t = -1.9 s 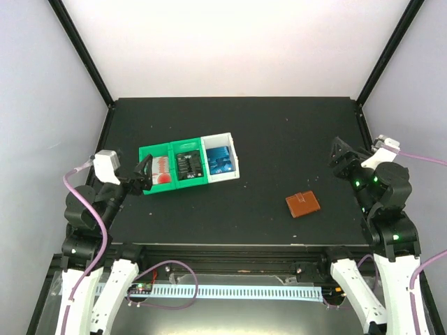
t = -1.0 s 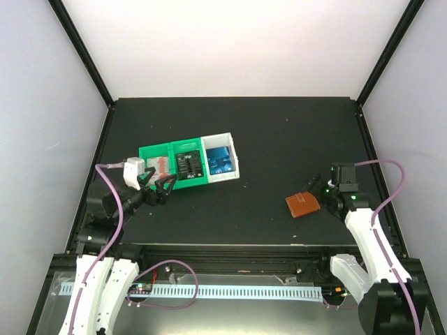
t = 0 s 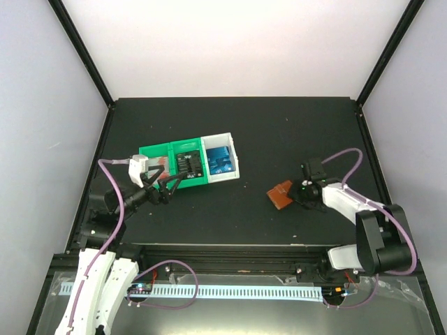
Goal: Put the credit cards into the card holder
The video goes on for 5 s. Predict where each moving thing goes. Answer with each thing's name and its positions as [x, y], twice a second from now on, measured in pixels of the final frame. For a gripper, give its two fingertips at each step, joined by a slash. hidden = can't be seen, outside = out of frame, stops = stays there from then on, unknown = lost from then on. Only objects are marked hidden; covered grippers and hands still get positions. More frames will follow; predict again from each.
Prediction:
brown leather card holder: [283, 194] [253, 199] [239, 202] [236, 203] [234, 204] [219, 201] [201, 209] [204, 213] [210, 215] stops
left gripper: [163, 167]/[186, 174] [190, 181]/[198, 186] [214, 193]/[215, 199] [227, 201]/[227, 207] [227, 203]/[227, 209] [215, 200]/[214, 206] [196, 212]/[204, 218] [207, 222]/[218, 228] [219, 223]/[229, 230] [212, 209]/[214, 220] [209, 205]/[208, 217]
right gripper: [288, 195]/[292, 187] [259, 198]/[262, 190] [245, 200]/[247, 192] [242, 201]/[244, 194] [239, 202]/[242, 197] [240, 202]/[243, 195] [255, 208]/[258, 200] [268, 213]/[270, 204] [270, 216]/[272, 207] [247, 221]/[248, 211] [230, 221]/[233, 215]

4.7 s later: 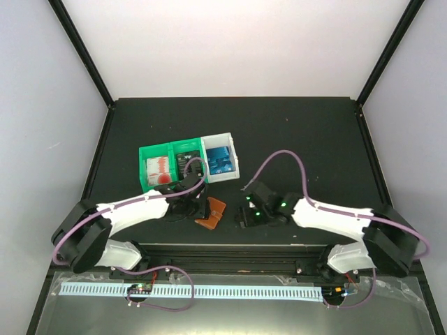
brown leather card holder: [211, 213] [215, 214] [218, 216] [219, 216] [219, 216] [219, 216] [220, 216] [220, 215] [216, 212] stops
left gripper: [209, 203]/[207, 216] [210, 207]/[209, 217] [211, 210]/[209, 219] [209, 211]/[207, 220] [208, 211]/[206, 221] [207, 211]/[206, 221] [206, 211]/[205, 222] [204, 211]/[203, 223] [213, 207]/[212, 216] stops
right gripper: [237, 223]/[237, 213] [224, 220]/[229, 216] [214, 219]/[223, 219] [213, 219]/[221, 220] [214, 218]/[222, 219] [221, 220]/[229, 222] [223, 220]/[231, 222] [223, 219]/[231, 221] [220, 213]/[228, 216] stops

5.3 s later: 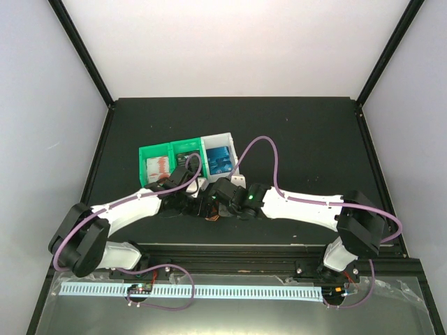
brown leather card holder: [213, 208] [215, 210] [216, 211] [217, 211] [217, 210] [219, 208] [221, 208] [227, 210] [232, 210] [231, 210] [224, 210]
left gripper: [213, 207]/[211, 214] [213, 206]/[211, 214] [214, 207]/[212, 214] [216, 207]/[213, 214] [217, 206]/[214, 212] [212, 207]/[210, 212] [214, 209]/[212, 213] [220, 209]/[218, 213] [223, 205]/[222, 210] [219, 203]/[218, 209] [200, 200]/[200, 208]
right gripper: [219, 212]/[226, 215] [220, 213]/[228, 216] [221, 212]/[229, 215] [223, 213]/[230, 216] [223, 213]/[230, 216] [232, 215]/[241, 218] [226, 211]/[234, 212] [223, 210]/[232, 212] [226, 212]/[235, 214] [222, 212]/[232, 214] [213, 209]/[223, 210]

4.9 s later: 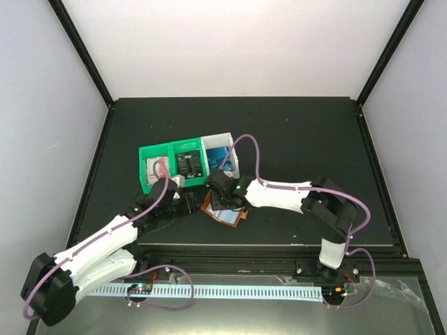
brown leather card holder: [223, 209] [224, 212] [232, 213] [243, 214] [242, 215] [242, 216] [242, 215] [238, 214] [236, 214] stops
left gripper: [200, 200]/[200, 208] [199, 199]/[199, 208] [205, 201]/[205, 209] [212, 202]/[212, 208] [206, 192]/[206, 199] [202, 169]/[200, 179] [184, 161]/[178, 170] [190, 164]/[181, 171] [195, 167]/[183, 173] stops
right gripper: [212, 208]/[222, 209] [216, 217]/[226, 216] [225, 222]/[234, 220] [232, 220]/[242, 219] [228, 220]/[238, 219] [230, 222]/[240, 221] [236, 221]/[246, 219] [233, 218]/[243, 216] stops

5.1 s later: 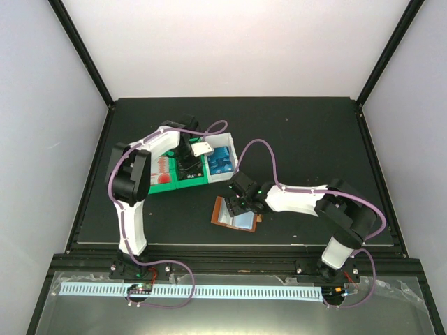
left gripper: [198, 166]/[186, 172] [198, 167]/[186, 173] [198, 169]/[186, 176] [199, 172]/[186, 179] [202, 183]/[187, 184] stops

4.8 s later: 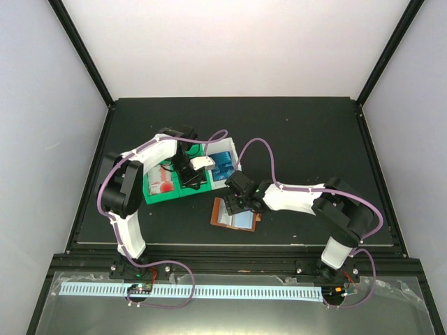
black credit card: [192, 172] [192, 172] [192, 172] [192, 173] [194, 160] [211, 178] [227, 199] [231, 207] [230, 208] [228, 210] [232, 208]
left gripper: [199, 185]/[186, 186] [199, 184]/[186, 186] [198, 184]/[186, 186] [195, 175]/[186, 179] [194, 160]/[189, 166] [209, 176]/[206, 181] [225, 195]/[222, 201] [230, 203]/[226, 209] [228, 204]/[225, 210] [225, 207]/[224, 212] [229, 205]/[228, 211]
right gripper: [229, 214]/[240, 212] [229, 214]/[240, 212] [229, 214]/[240, 212] [229, 214]/[240, 212] [231, 215]/[241, 213] [236, 212]/[245, 210] [250, 221]/[258, 222] [258, 232]/[265, 236] [254, 227]/[262, 230] [255, 222]/[263, 224] [255, 223]/[263, 225]

